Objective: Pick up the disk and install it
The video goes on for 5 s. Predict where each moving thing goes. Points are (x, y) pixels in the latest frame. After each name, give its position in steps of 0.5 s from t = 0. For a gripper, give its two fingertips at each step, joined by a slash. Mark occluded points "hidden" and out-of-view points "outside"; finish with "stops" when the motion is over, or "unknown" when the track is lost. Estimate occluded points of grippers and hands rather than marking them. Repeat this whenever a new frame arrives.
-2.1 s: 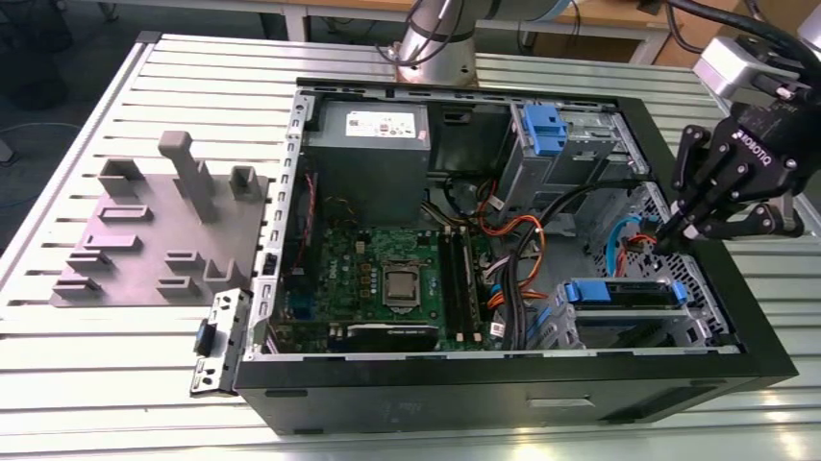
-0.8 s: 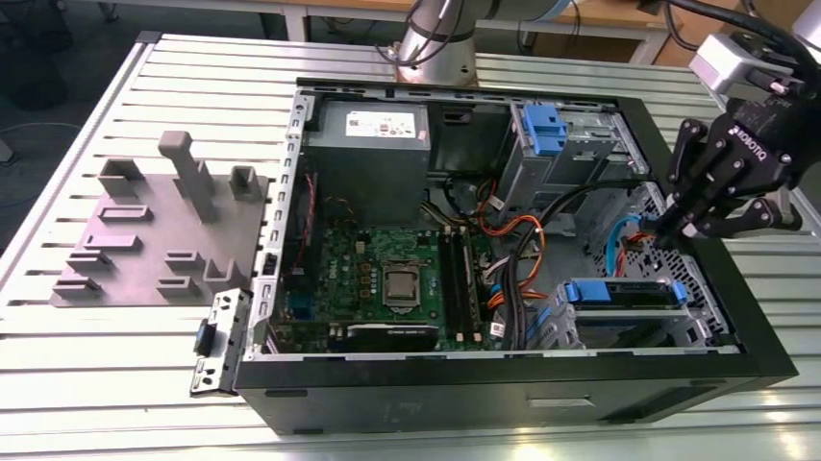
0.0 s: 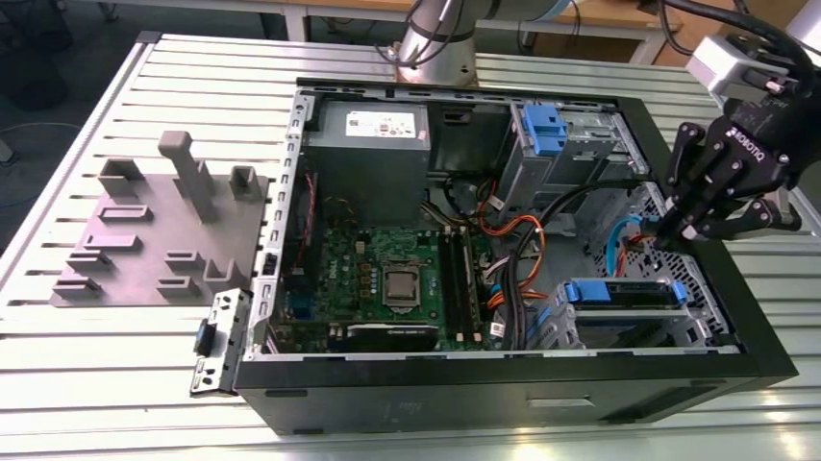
gripper: (664, 238)/(672, 250) (666, 242)/(669, 248) (665, 242)/(669, 248) (661, 242)/(664, 247) (658, 242)/(661, 247) (659, 242)/(662, 247) (657, 243)/(661, 248) (656, 245)/(659, 250) (658, 253)/(661, 258) stops

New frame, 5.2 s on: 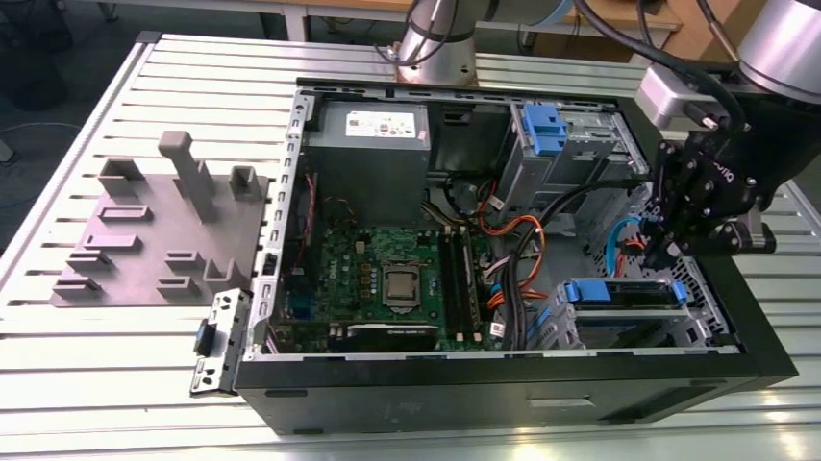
gripper: (657, 258)/(660, 263) (656, 259)/(659, 265) (655, 261)/(658, 267) (653, 265)/(656, 270) (652, 270)/(655, 276) (652, 271)/(655, 277) (651, 272)/(654, 278) (651, 274)/(654, 280) stops

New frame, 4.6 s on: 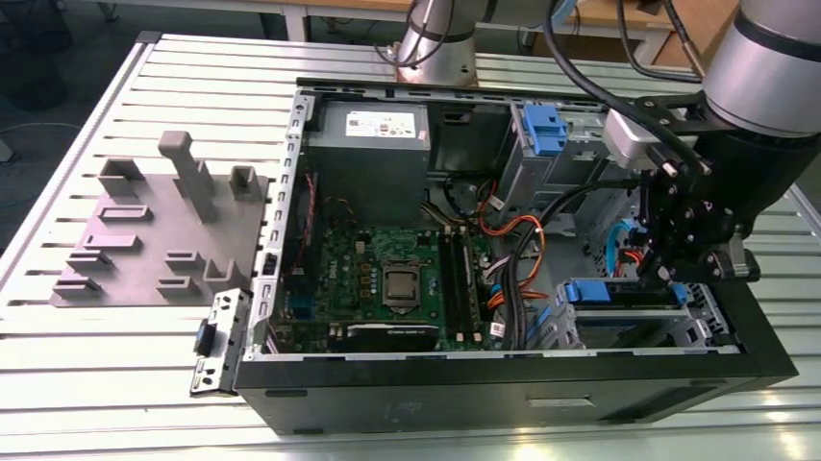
gripper: (650, 278)/(653, 284) (649, 281)/(652, 287) (649, 282)/(652, 288) (648, 278)/(655, 290) (652, 273)/(659, 285) (656, 278)/(656, 279) (656, 278)/(656, 279) (656, 278)/(656, 279) (656, 278)/(656, 279) (659, 272)/(659, 272) (665, 263)/(665, 263)

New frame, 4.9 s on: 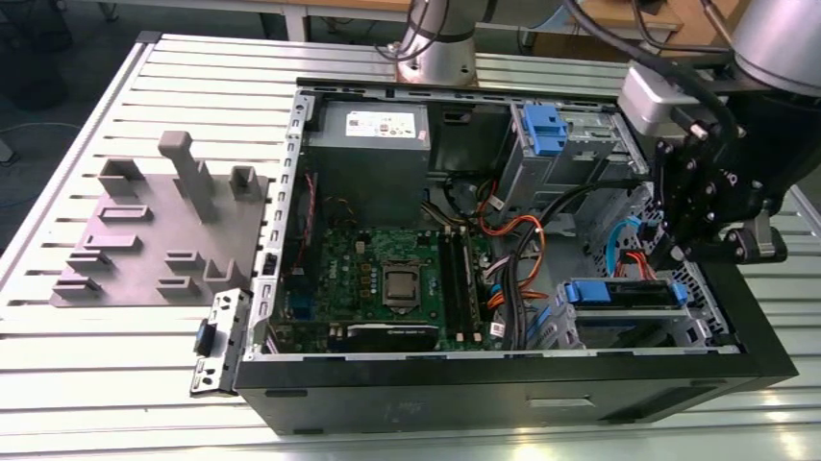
gripper: (664, 264)/(665, 265) (664, 259)/(664, 259) (657, 256)/(658, 256) (658, 244)/(658, 245) (651, 232)/(651, 232) (645, 223)/(645, 224) (645, 222)/(645, 222) (644, 220)/(648, 226) (642, 216)/(649, 228) (640, 219)/(647, 231) (638, 226)/(644, 238)

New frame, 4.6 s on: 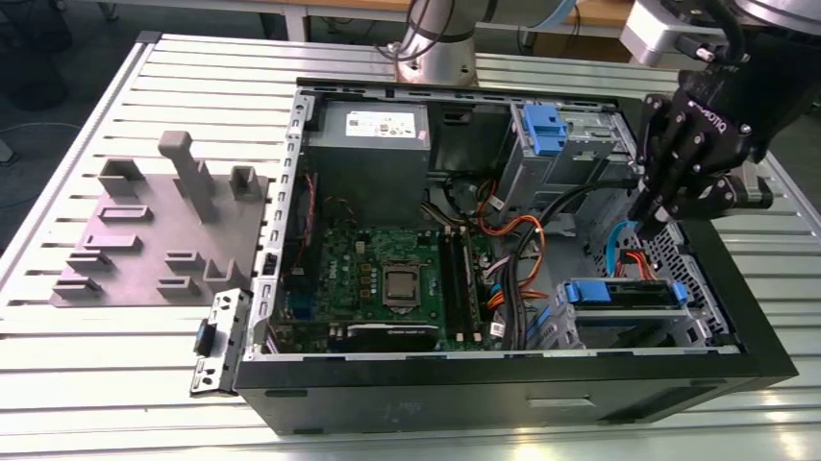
gripper: (639, 221)/(646, 232) (637, 227)/(644, 239) (636, 235)/(639, 240) (635, 238)/(638, 243) (630, 241)/(633, 247) (625, 245)/(628, 250) (629, 252)/(632, 258) (630, 258)/(633, 264) (629, 261)/(632, 267) stops

